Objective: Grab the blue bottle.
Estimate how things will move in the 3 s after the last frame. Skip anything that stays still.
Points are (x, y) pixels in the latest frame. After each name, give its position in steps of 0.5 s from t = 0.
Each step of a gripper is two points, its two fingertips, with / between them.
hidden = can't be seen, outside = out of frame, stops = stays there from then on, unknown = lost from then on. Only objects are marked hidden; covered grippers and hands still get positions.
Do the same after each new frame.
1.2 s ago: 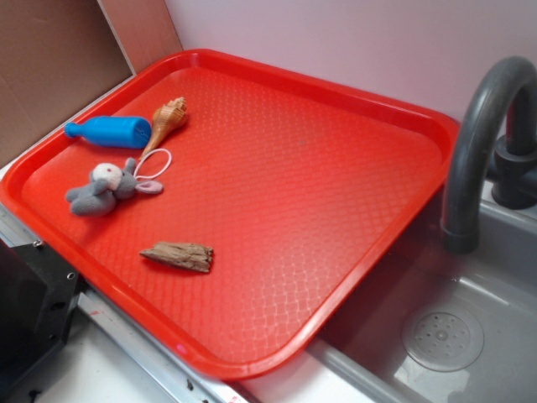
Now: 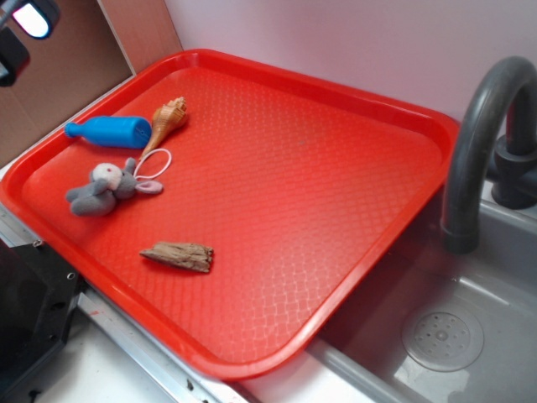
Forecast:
blue plastic bottle: (111, 132) (111, 132) (111, 132) (112, 133) (112, 134) (66, 89) (7, 0)
robot's right gripper: (55, 25)/(33, 60) (77, 41)/(57, 80) (104, 83)/(87, 119) (136, 124)/(112, 158) (138, 130)/(119, 158) (91, 74)/(86, 110) outside

